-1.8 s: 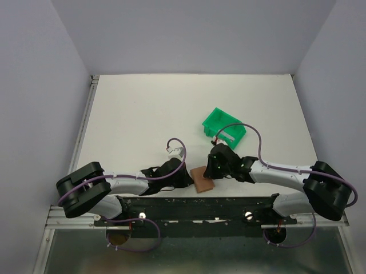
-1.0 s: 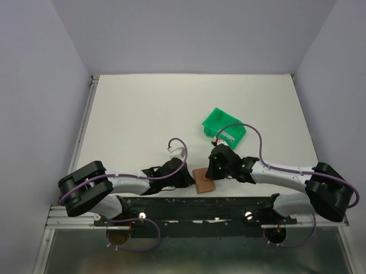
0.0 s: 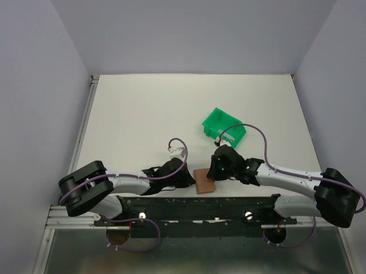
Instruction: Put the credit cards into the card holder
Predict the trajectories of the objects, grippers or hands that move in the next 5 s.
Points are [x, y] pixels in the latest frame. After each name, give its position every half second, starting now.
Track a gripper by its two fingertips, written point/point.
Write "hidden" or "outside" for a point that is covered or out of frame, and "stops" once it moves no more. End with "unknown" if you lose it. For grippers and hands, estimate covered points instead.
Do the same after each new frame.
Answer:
robot's left gripper: [195, 181]/[195, 181] [195, 181]/[195, 181] [195, 181]/[195, 181] [195, 181]/[195, 181] [195, 181]/[195, 181] [195, 181]/[195, 181] [195, 181]/[195, 181] [195, 181]/[195, 181] [196, 181]/[196, 181] [190, 176]/[190, 176] [165, 174]/[179, 173]
robot's right gripper: [208, 175]/[209, 175] [210, 176]/[212, 176] [209, 177]/[210, 177] [208, 178]/[210, 177] [207, 178]/[208, 178] [206, 178]/[206, 178] [205, 178]/[206, 178] [205, 179]/[205, 179] [206, 177]/[208, 176] [208, 169]/[219, 167] [220, 177]/[237, 176]

